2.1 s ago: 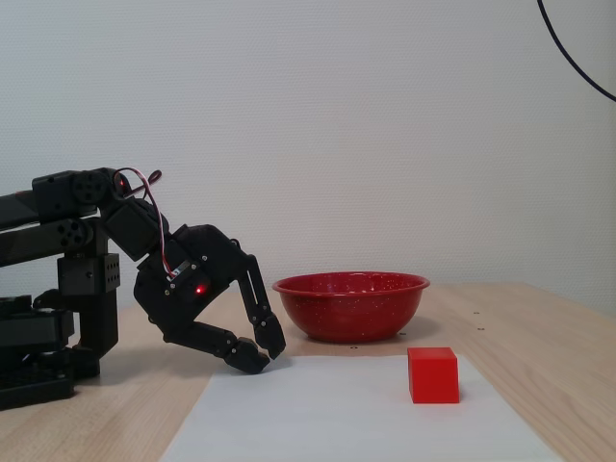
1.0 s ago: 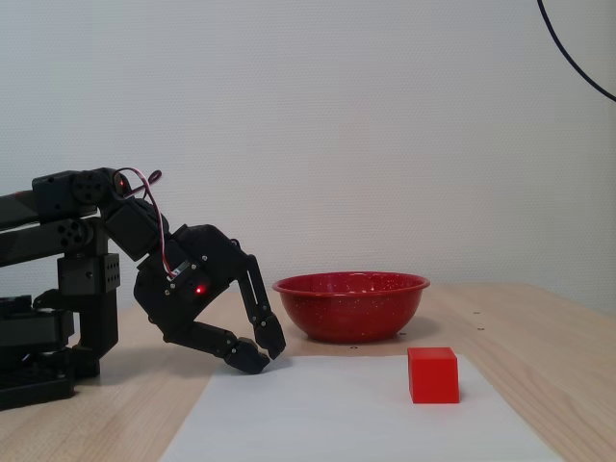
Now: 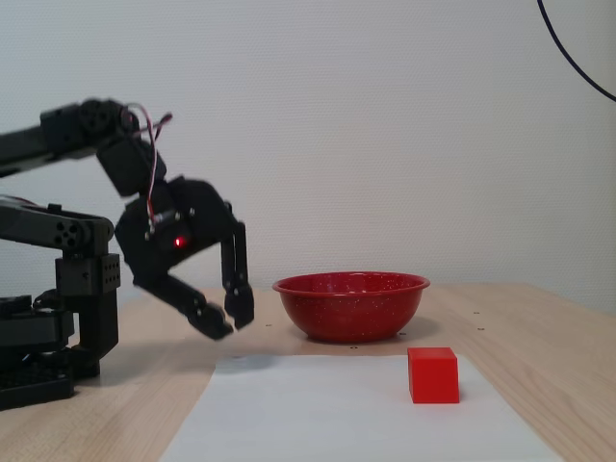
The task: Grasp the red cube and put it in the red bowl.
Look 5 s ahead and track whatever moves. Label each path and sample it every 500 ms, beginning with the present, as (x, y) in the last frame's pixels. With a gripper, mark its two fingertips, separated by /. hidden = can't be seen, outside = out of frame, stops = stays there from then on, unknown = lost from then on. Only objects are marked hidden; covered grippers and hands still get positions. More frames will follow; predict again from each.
black robot gripper: (227, 335)/(241, 328) (222, 288)/(238, 283) (263, 265)/(279, 261) (299, 278)/(339, 269) (321, 302)/(400, 287) (344, 327)/(461, 305) (357, 349)/(481, 325) (368, 370)/(490, 346) (378, 391)/(499, 368) (392, 392)/(485, 375) (408, 393)/(469, 385)

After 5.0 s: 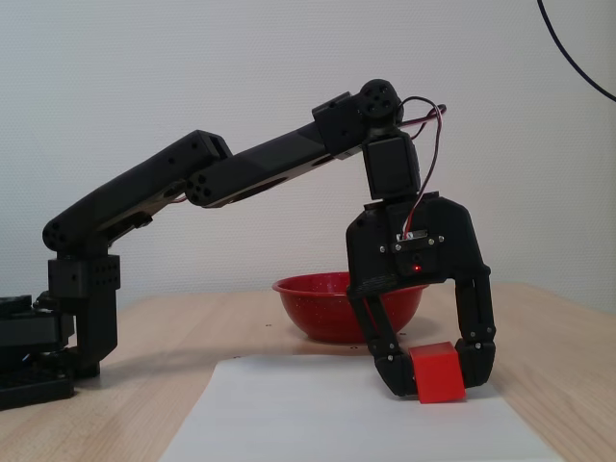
red cube: (437, 373) (407, 349) (372, 309) (365, 280) (366, 257) (359, 230) (356, 244) hidden hidden hidden hidden
black robot gripper: (408, 393)/(469, 385) (378, 365)/(438, 360) (343, 325)/(402, 319) (340, 296)/(394, 286) (347, 274)/(393, 259) (345, 248)/(383, 227) (345, 264)/(377, 241) (345, 269)/(369, 254) (346, 248)/(357, 243) (327, 260)/(339, 252) (309, 272)/(322, 262)

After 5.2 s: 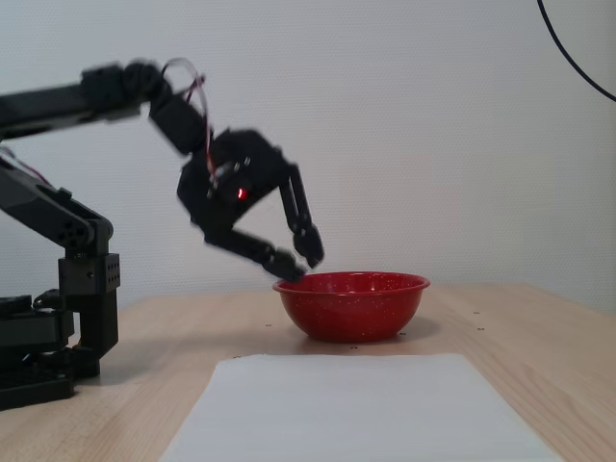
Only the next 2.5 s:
black robot gripper: (301, 276)/(315, 266) (296, 328)/(308, 316) (283, 355)/(294, 344) (265, 366)/(274, 357) stops

